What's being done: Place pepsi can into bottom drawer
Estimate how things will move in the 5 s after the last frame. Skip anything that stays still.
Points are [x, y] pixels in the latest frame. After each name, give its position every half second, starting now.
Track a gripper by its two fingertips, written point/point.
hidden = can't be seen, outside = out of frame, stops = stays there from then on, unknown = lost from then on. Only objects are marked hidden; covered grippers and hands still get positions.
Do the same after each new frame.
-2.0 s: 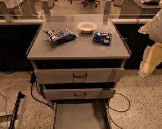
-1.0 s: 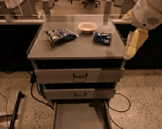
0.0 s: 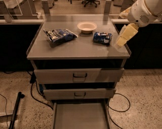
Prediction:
robot gripper with yellow fingers: [116, 47]/[119, 15] [115, 45]/[121, 13] [112, 40]/[125, 10] [113, 35]/[126, 7] [113, 38]/[121, 14] [117, 37]/[123, 12] [120, 36]/[124, 10] [115, 38]/[118, 13] [110, 39]/[111, 15] [109, 42]/[111, 19] [107, 45]/[110, 23]

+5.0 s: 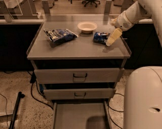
blue Pepsi can: [103, 38] [103, 38] [103, 38] [102, 39] [102, 40] [103, 38] [107, 35] [113, 37] [118, 43] [121, 56] [119, 60]
robot gripper with yellow fingers: [107, 45]/[110, 23] [104, 47]/[107, 26] [102, 47]/[105, 28] [101, 46]/[104, 30] [101, 44]/[103, 34] [102, 43]/[104, 32] [106, 41]/[107, 28] [112, 44]/[114, 30] [118, 52]/[120, 36] [120, 66]/[124, 48] [118, 70]/[121, 53]

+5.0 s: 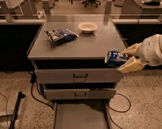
blue Pepsi can: [119, 60] [106, 75] [96, 88] [95, 92] [95, 94] [93, 95] [93, 97] [93, 100] [92, 102] [91, 104] [89, 105]
robot gripper with yellow fingers: [118, 70]/[121, 53] [105, 84]/[108, 69] [95, 96]/[99, 82] [93, 100]/[97, 86] [93, 102]/[97, 88] [92, 102]/[95, 90] [91, 104]/[95, 92] [91, 106]/[95, 96] [91, 108]/[94, 98] [89, 110]/[93, 100] [87, 110]/[91, 101]

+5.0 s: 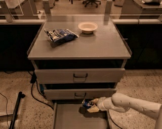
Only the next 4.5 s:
blue Pepsi can: [89, 105] [88, 107] [88, 109] [89, 111] [89, 112] [87, 115] [86, 118] [86, 118] [86, 117] [87, 116]
robot gripper with yellow fingers: [87, 110]/[91, 101] [86, 112]/[89, 103] [86, 114]/[89, 104] [88, 116]/[90, 107] [88, 117]/[91, 108] [86, 120]/[88, 111] [85, 122]/[88, 113] [85, 122]/[88, 113] [85, 121]/[88, 112] [85, 120]/[88, 111]

